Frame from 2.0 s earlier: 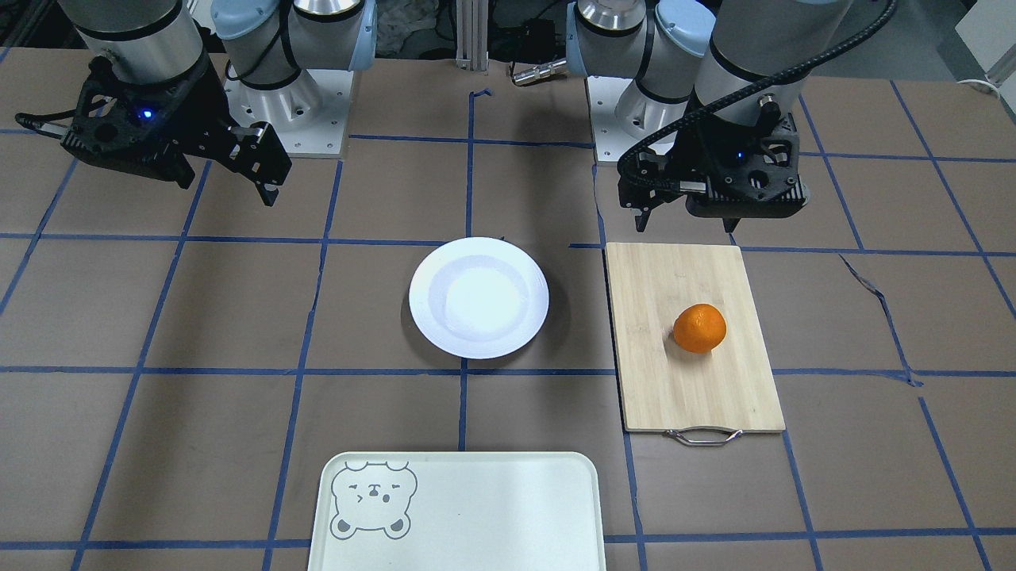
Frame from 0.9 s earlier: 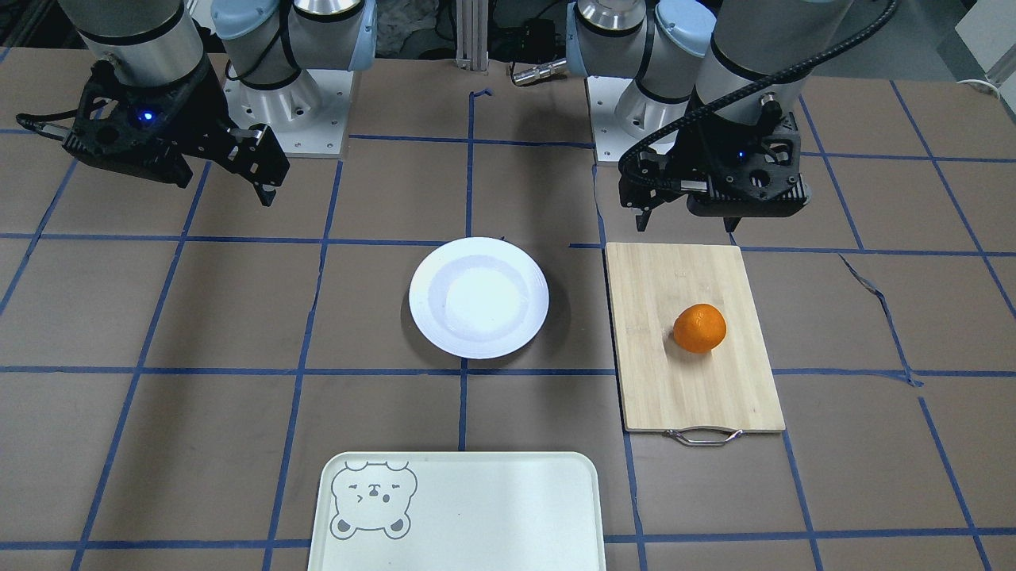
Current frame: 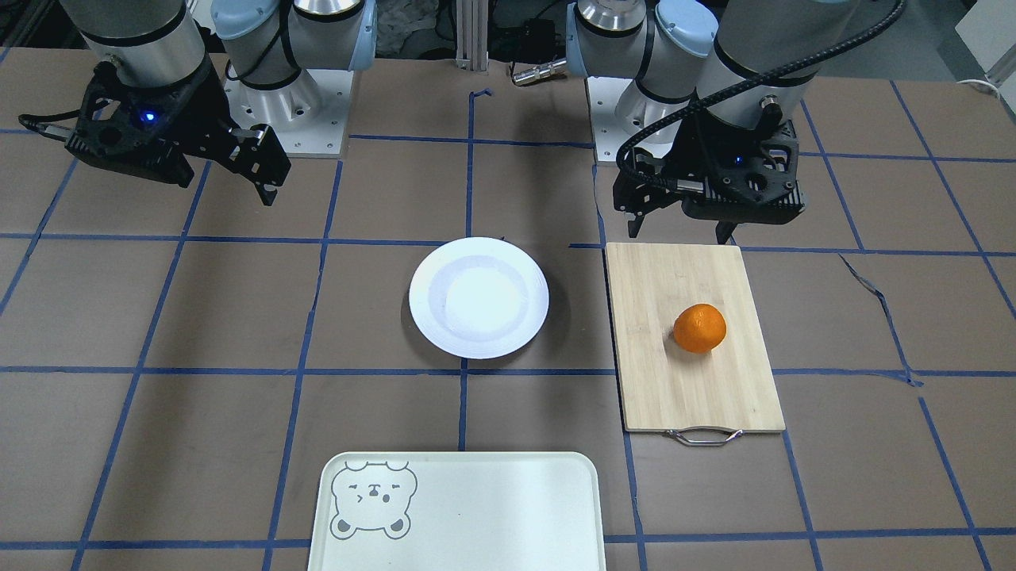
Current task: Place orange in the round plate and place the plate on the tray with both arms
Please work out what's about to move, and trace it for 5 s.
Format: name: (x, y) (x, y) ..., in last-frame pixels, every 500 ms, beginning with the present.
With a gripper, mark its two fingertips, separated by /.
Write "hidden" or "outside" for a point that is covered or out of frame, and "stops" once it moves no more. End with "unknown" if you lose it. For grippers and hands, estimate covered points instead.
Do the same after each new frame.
orange: (698, 328) (698, 328) (698, 328) (698, 328) (698, 328) (698, 328) (698, 328) (690, 328) (627, 329) (569, 320) (517, 298)
robot's left gripper: (716, 236)/(636, 231) (715, 237)/(635, 232) (712, 249)/(635, 245) (729, 300)/(662, 299) (744, 322)/(684, 323) (741, 329)/(684, 329) (729, 330)/(676, 329) (723, 334)/(679, 333) (679, 341)/(635, 341) (560, 306)/(516, 310) (504, 272)/(461, 274)

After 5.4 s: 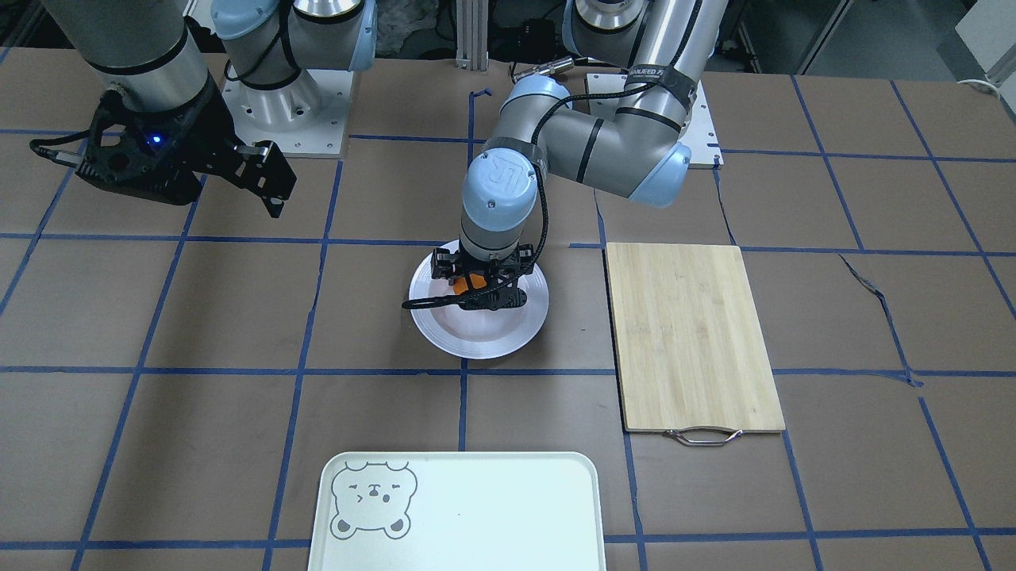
robot's left gripper: (504, 277)/(457, 279) (539, 288)/(480, 292) (631, 250)/(562, 256) (712, 231)/(635, 234) (721, 249)/(642, 251) (713, 248)/(635, 248) (714, 242)/(637, 243) stops
robot's right gripper: (276, 211)/(201, 196) (276, 215)/(202, 201) (284, 249)/(217, 243) (342, 309)/(289, 311) (383, 338)/(337, 346) (426, 329)/(381, 344) (440, 315)/(397, 332) (449, 311)/(412, 327) (449, 312)/(424, 323) (446, 316)/(431, 322) (440, 319)/(437, 320)

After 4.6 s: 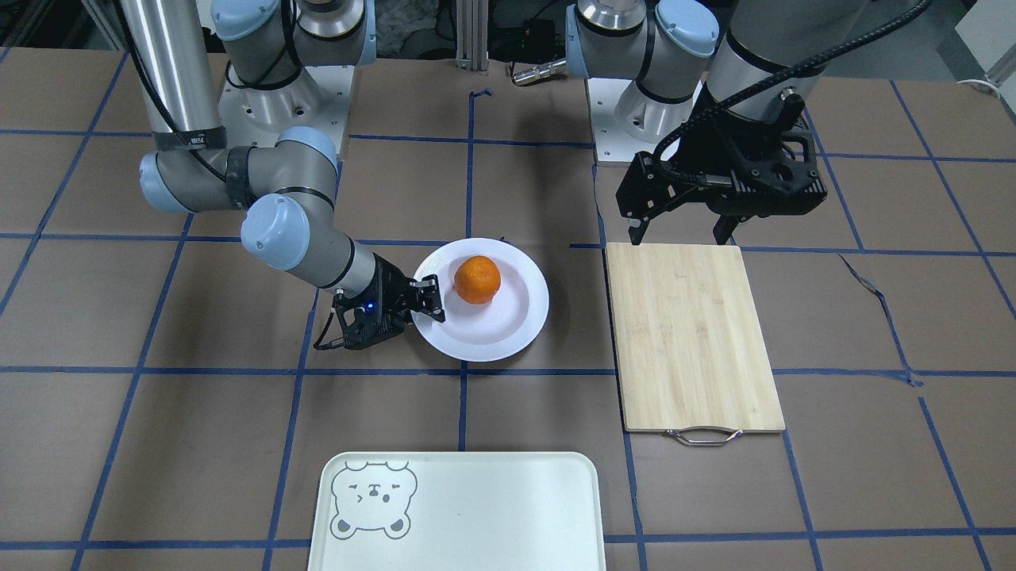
orange: (478, 279) (478, 286) (480, 293) (483, 300) (480, 355) (472, 446) (467, 498) (464, 519) (463, 534) stops
white round plate: (479, 298) (477, 305) (480, 313) (484, 322) (481, 375) (473, 462) (468, 510) (464, 529) (462, 543) stops
robot's right gripper: (444, 317)/(433, 321) (440, 319)/(437, 320) (442, 328)/(439, 329) (453, 329)/(450, 330) (437, 372)/(435, 373) (426, 472)/(422, 473) (415, 546)/(412, 546) (413, 560)/(410, 560) (410, 561)/(401, 561) (405, 560)/(356, 561) (353, 498)/(287, 495)

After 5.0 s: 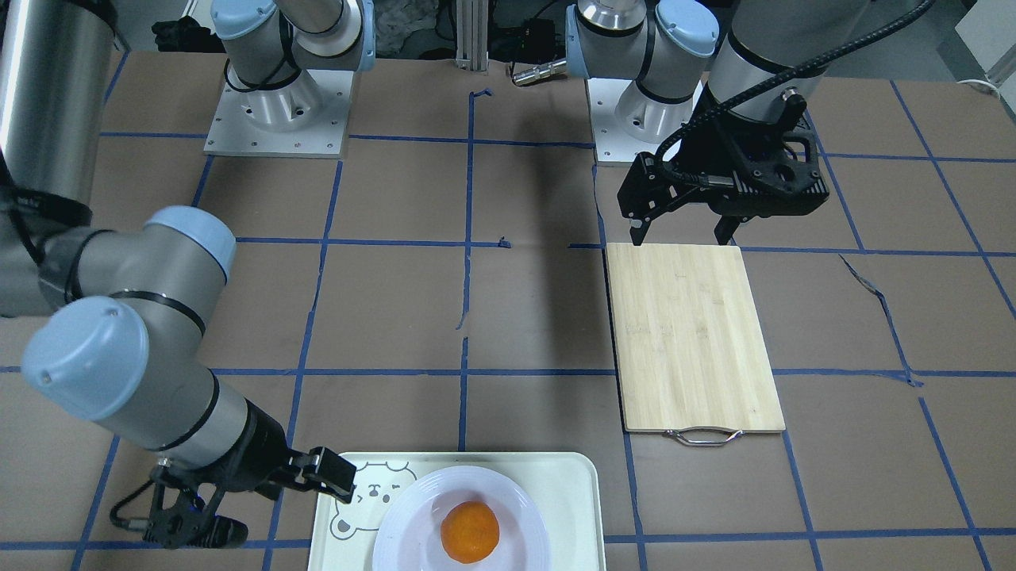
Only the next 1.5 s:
robot's right gripper: (353, 498)/(287, 495) (298, 345)/(224, 338) (291, 246)/(216, 235) (293, 225)/(218, 216)

